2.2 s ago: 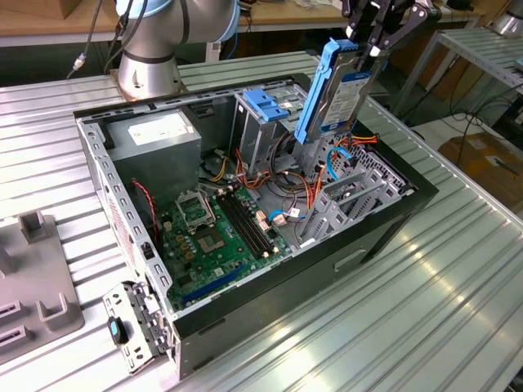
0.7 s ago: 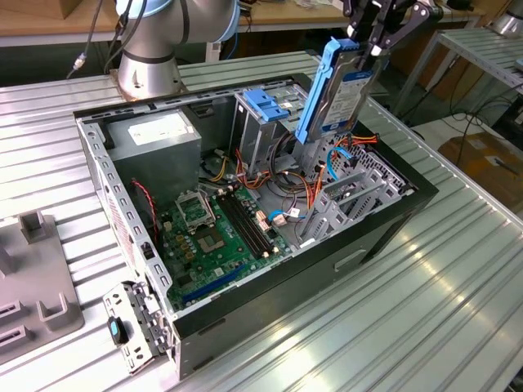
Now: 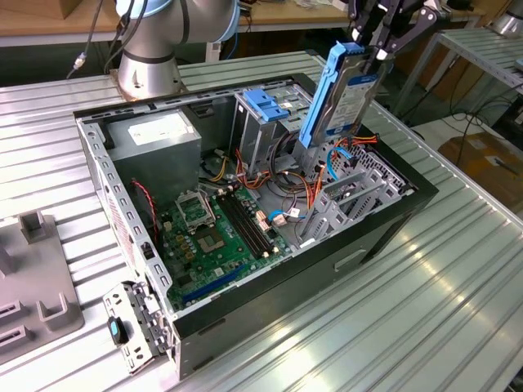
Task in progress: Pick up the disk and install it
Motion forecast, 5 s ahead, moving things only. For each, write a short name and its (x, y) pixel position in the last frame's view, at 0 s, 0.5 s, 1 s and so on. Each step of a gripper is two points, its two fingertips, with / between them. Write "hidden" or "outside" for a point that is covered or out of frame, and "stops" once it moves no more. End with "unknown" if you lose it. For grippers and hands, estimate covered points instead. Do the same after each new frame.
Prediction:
hard drive in blue caddy: (346, 92) (348, 94) (351, 96) (355, 99) (359, 102) (363, 106) (366, 108) (367, 109) stops
gripper: (356, 60)/(368, 71) (359, 62)/(371, 73) (362, 65)/(375, 75) (366, 68)/(379, 78) (372, 72)/(385, 83) (376, 75)/(390, 86) (379, 77)/(393, 88) stops

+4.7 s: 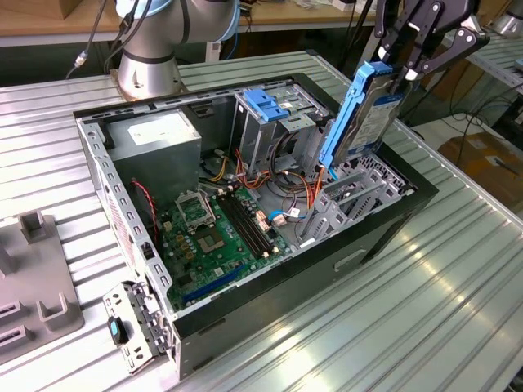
hard drive in blue caddy: (369, 111) (369, 112) (371, 113) (374, 116) (378, 120) (381, 125) (382, 129) (381, 133) (380, 137) (379, 140) (378, 141)
gripper: (382, 79)/(396, 90) (382, 79)/(396, 91) (384, 80)/(398, 92) (387, 83)/(401, 94) (392, 86)/(406, 98) (396, 90)/(411, 102) (397, 97)/(412, 109) (395, 101)/(410, 114) (395, 103)/(409, 115) (393, 107)/(407, 119) (391, 109)/(405, 121)

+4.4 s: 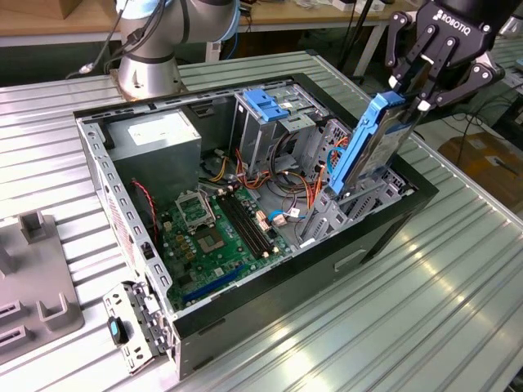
hard drive in blue caddy: (379, 140) (378, 141) (377, 142) (376, 144) (375, 144) (374, 146) (373, 149) (367, 158) (363, 165) (360, 171) (358, 173)
gripper: (393, 106)/(407, 118) (391, 108)/(406, 120) (389, 111)/(404, 123) (389, 111)/(403, 123) (389, 111)/(403, 123) (387, 113)/(401, 125) (384, 118)/(398, 130) (379, 127)/(393, 139) (375, 133)/(388, 145) (371, 140)/(384, 152) (369, 145)/(381, 156)

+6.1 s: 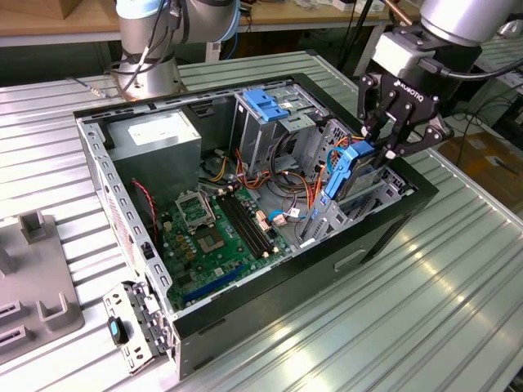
hard drive in blue caddy: (355, 178) (351, 184) (348, 190) (346, 193) (346, 194) (343, 198) (337, 210) stops
gripper: (365, 150)/(377, 162) (361, 158)/(373, 169) (358, 163)/(369, 175) (356, 167)/(367, 178) stops

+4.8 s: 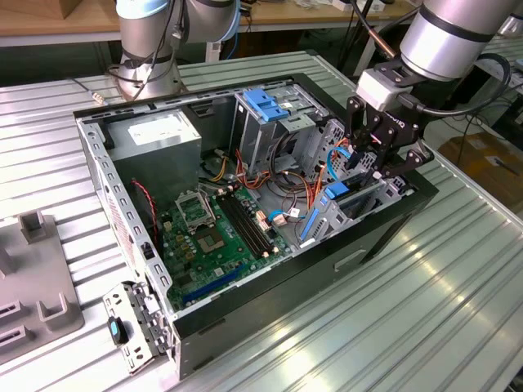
gripper: (353, 166)/(368, 181) (354, 164)/(369, 179) (356, 161)/(371, 176) (357, 159)/(372, 174) (357, 153)/(372, 167) (355, 152)/(370, 166) (352, 154)/(366, 168) (353, 155)/(365, 167) (358, 160)/(360, 163) stops

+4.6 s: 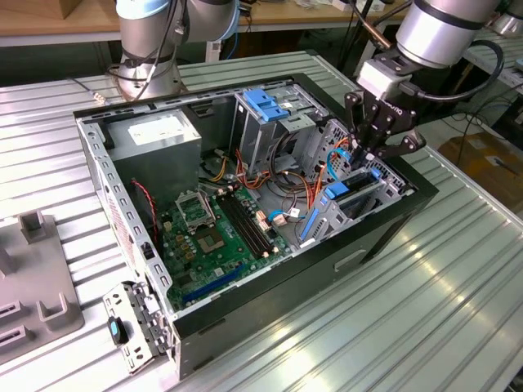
gripper: (358, 160)/(360, 163) (358, 163)/(361, 165) (357, 166)/(361, 168) stops

